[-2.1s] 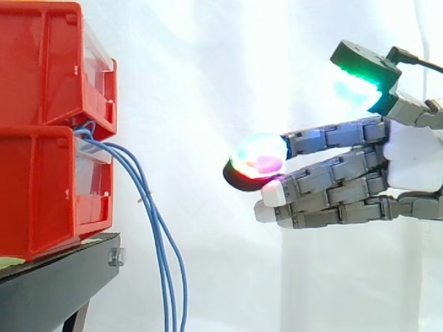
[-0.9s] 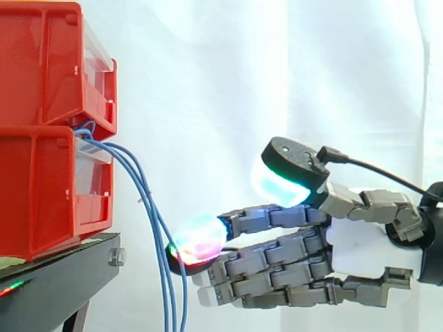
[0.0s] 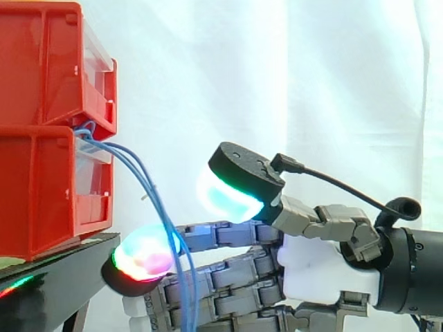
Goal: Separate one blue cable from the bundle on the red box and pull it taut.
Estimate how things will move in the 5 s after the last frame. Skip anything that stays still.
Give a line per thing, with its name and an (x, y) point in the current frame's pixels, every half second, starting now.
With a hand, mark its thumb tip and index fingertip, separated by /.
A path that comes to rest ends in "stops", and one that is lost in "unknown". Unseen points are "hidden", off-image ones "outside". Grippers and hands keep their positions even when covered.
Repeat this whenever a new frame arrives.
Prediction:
blue cable with tape tag: (165, 215) (195, 206) (219, 187) (204, 190) (208, 184) (207, 190) (200, 198) (185, 208) (182, 211) (200, 198) (221, 179)
plain blue cable: (164, 216) (201, 209) (226, 191) (211, 190) (213, 186) (214, 193) (207, 202) (188, 210) (183, 212) (204, 199) (224, 175)
plain blue cable: (166, 216) (200, 206) (225, 187) (209, 186) (212, 181) (214, 189) (206, 198) (187, 205) (181, 208) (204, 195) (230, 174)
five-fingered robot hand: (219, 198)/(140, 255) (217, 194)/(175, 232) (237, 144)/(187, 196) (223, 139)/(176, 195) (216, 148)/(173, 184) (215, 144)/(179, 196) (220, 169)/(179, 214) (200, 181)/(162, 223) (195, 192)/(158, 225) (209, 176)/(177, 207) (209, 129)/(188, 173)

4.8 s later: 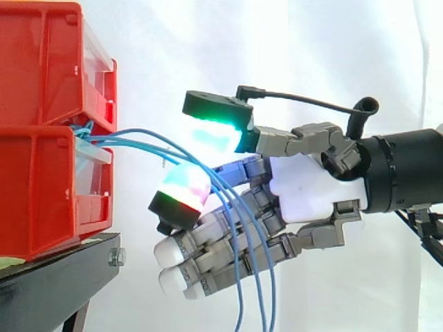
blue cable with tape tag: (213, 186) (233, 168) (243, 164) (235, 181) (240, 178) (217, 201) (198, 224) (204, 218) (210, 212) (216, 205) (218, 200)
plain blue cable: (219, 184) (231, 162) (242, 157) (217, 184) (145, 216) (152, 219) stops
plain blue cable: (221, 180) (244, 166) (246, 158) (221, 182) (150, 209) (162, 216) (149, 212) (150, 212) (151, 212) (152, 212) (155, 213)
five-fingered robot hand: (204, 136)/(186, 186) (217, 119)/(192, 153) (235, 117)/(199, 149) (238, 143)/(204, 172) (247, 142)/(209, 177) (237, 153)/(215, 221) (228, 181)/(201, 257) (229, 178)/(204, 248) (229, 175)/(207, 238) (230, 172)/(210, 229) (227, 163)/(208, 219)

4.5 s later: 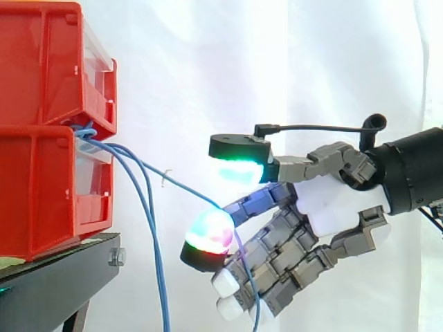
blue cable with tape tag: (216, 205) (218, 200) (220, 195) (224, 188) (231, 179) (238, 169) (242, 163) (237, 170) (243, 171) (250, 172) (249, 200)
plain blue cable: (149, 218) (149, 218) (149, 218) (150, 219) (150, 219) (149, 219) (149, 219) (149, 219) (149, 219) (149, 219) (137, 218)
five-fingered robot hand: (230, 172)/(210, 229) (227, 163)/(208, 219) (225, 155)/(205, 209) (221, 146)/(202, 193) (219, 141)/(202, 180) (219, 139)/(206, 177) (221, 141)/(211, 175) (232, 151)/(219, 181) (246, 154)/(237, 184) (260, 157)/(255, 187) (275, 187)/(269, 217)

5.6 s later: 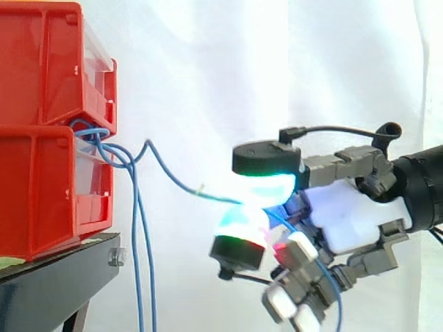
blue cable with tape tag: (227, 200) (217, 192) (209, 207) (205, 229) (206, 233) (206, 234) (206, 234) (206, 235) stops
plain blue cable: (143, 218) (141, 217) (137, 218) (134, 219) stops
five-fingered robot hand: (258, 190)/(244, 221) (255, 190)/(233, 219) (268, 224)/(243, 255) (284, 264)/(260, 296) (287, 270)/(262, 301) (287, 271)/(262, 302) (287, 272)/(263, 303) (288, 272)/(264, 304) stops

